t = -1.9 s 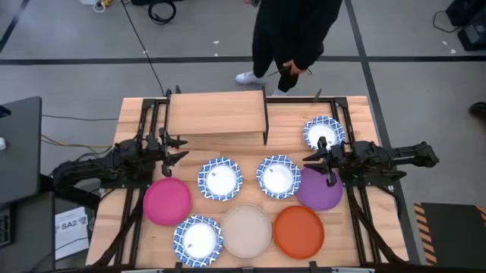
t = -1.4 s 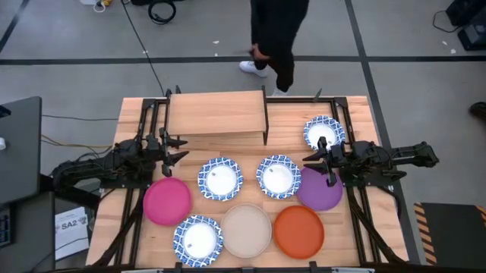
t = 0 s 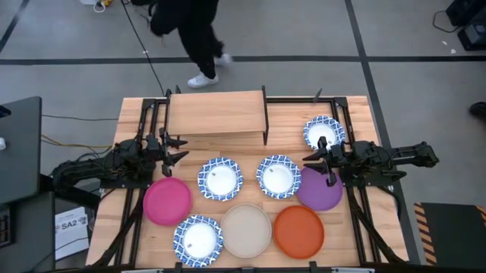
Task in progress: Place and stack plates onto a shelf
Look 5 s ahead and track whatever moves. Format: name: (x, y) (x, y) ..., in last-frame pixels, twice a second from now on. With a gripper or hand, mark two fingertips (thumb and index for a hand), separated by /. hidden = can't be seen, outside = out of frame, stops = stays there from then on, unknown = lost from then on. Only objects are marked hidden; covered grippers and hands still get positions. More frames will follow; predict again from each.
blue patterned paper plate: (324, 134) (324, 134) (324, 134) (324, 134) (324, 134) (324, 134) (324, 134) (325, 135) (326, 137) (327, 140) (327, 144)
hand on the left: outside outside outside (142, 4)/(141, 9) (159, 10)/(158, 14) (164, 19)/(163, 23) (171, 17)/(170, 22) (178, 13)/(176, 17) stops
robot's right gripper: (303, 164)/(302, 159) (305, 149)/(305, 144) (308, 140)/(310, 131) (313, 122)/(320, 113) (312, 119)/(320, 111) (310, 120)/(317, 112) (312, 122)/(318, 113) (310, 119)/(314, 111) (314, 125)/(317, 117) (317, 126)/(319, 119) (319, 128)/(320, 120)

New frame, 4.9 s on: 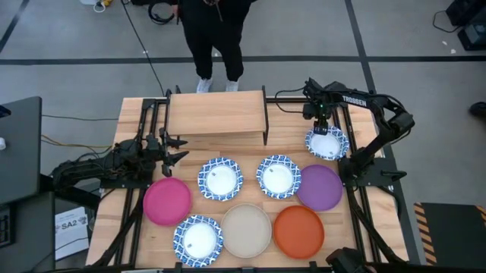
blue patterned paper plate: (327, 143) (327, 145) (325, 148) (325, 148) (325, 148) (323, 146) (323, 145) (320, 137) (317, 129) (317, 121) (310, 117)
hand on the left: (178, 14)/(176, 18) (178, 14)/(176, 18) (177, 14)/(175, 18) (178, 14)/(176, 19) (176, 14)/(174, 17) (159, 2)/(155, 3) (150, 4)/(147, 8) (150, 4)/(146, 7) (150, 3)/(146, 6) (156, 3)/(153, 6) (164, 5)/(161, 9)
hand on the right: (214, 2)/(209, 5) (215, 1)/(210, 4) (216, 1)/(210, 3) outside (214, 2)/(221, 8) outside outside outside outside outside outside
robot's right gripper: (319, 128)/(320, 120) (319, 129)/(320, 122) (322, 133)/(323, 125) (320, 134)/(321, 127) (319, 133)/(319, 129) (319, 132)/(319, 131) (319, 131)/(319, 131) (320, 127)/(320, 127) (317, 113)/(317, 113) (317, 104)/(317, 103) (312, 98)/(312, 98)

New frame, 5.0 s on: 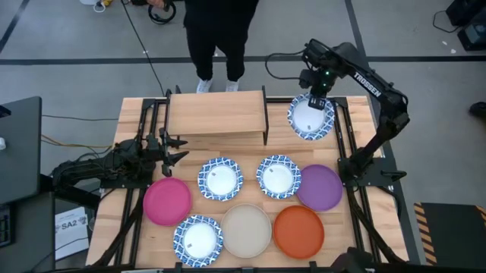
blue patterned paper plate: (311, 117) (291, 119) (258, 100) (249, 97) (243, 96) (243, 102) stops
hand on the left: (164, 5)/(160, 8) (169, 7)/(167, 12) (175, 20)/(172, 26) (182, 11)/(179, 16) (188, 2)/(185, 6) outside outside outside outside outside outside
hand on the right: outside outside (263, 49)/(264, 55) (241, 54)/(247, 60) (218, 51)/(226, 57) (196, 9)/(201, 17) (191, 6)/(199, 14) outside outside (216, 44)/(224, 47) (208, 50)/(217, 54)
robot's right gripper: (313, 99)/(313, 98) (295, 101)/(295, 101) (268, 84)/(268, 84) (261, 78)/(261, 78) (256, 84)/(256, 84) (256, 91)/(257, 91) (259, 93)/(259, 93) (258, 93)/(260, 92) (258, 92)/(262, 89) (258, 92)/(262, 89) (265, 89)/(269, 85)

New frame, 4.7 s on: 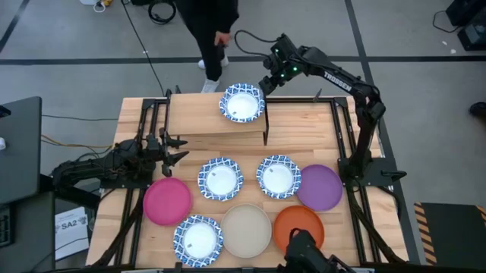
pink plastic plate: (167, 202) (167, 202) (167, 202) (167, 202) (167, 202) (167, 202) (167, 202) (169, 206) (175, 209) (178, 208) (180, 207)
hand on the right: (216, 44)/(224, 47) (201, 55)/(211, 60) (173, 39)/(183, 45) (151, 25)/(160, 31) (152, 16)/(161, 23) (183, 22)/(192, 28) (222, 30)/(229, 35) (226, 28)/(231, 33) (222, 30)/(228, 36) (192, 18)/(200, 25) (165, 11)/(173, 18)
robot's left gripper: (188, 143)/(189, 152) (188, 144)/(189, 154) (186, 148)/(185, 157) (193, 161)/(191, 171) (191, 179)/(188, 188) (191, 183)/(188, 192) (188, 184)/(186, 193) (188, 185)/(186, 192) (187, 187)/(186, 190) (187, 187)/(187, 189) (189, 183)/(188, 185)
robot's right gripper: (261, 89)/(265, 86) (268, 95)/(271, 90) (275, 121)/(277, 115) (285, 141)/(286, 135) (286, 147)/(287, 141) stops

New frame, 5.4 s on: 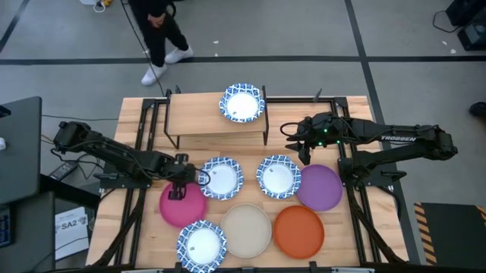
pink plastic plate: (183, 203) (188, 192) (190, 188) (190, 183) (187, 176) (181, 169) (183, 163) (188, 139) (192, 110) (195, 103) (196, 104)
blue patterned paper plate: (221, 178) (226, 172) (228, 169) (230, 166) stops
hand on the right: (149, 20)/(158, 27) (102, 20)/(111, 28) (79, 17)/(88, 24) (63, 25)/(71, 29) outside outside outside outside outside outside outside
robot's left gripper: (190, 179)/(189, 181) (190, 167)/(191, 169) (188, 163)/(188, 165) (187, 159)/(188, 160) (187, 153)/(187, 154) (177, 149)/(177, 149) (179, 140)/(180, 141) (178, 113)/(178, 114) (177, 86)/(177, 87) (180, 84)/(181, 85) (182, 87)/(182, 87)

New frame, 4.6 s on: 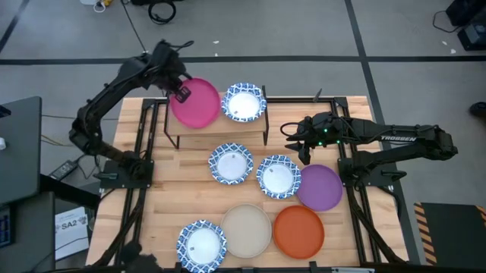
robot's left gripper: (181, 85)/(181, 85) (182, 86)/(182, 87) (179, 85)/(180, 86) (176, 83)/(179, 86) (176, 83)/(180, 87) (187, 101)/(190, 105) (194, 111)/(197, 116) (196, 113)/(198, 118) (197, 112)/(199, 117) (199, 113)/(202, 118) (195, 119)/(197, 124)

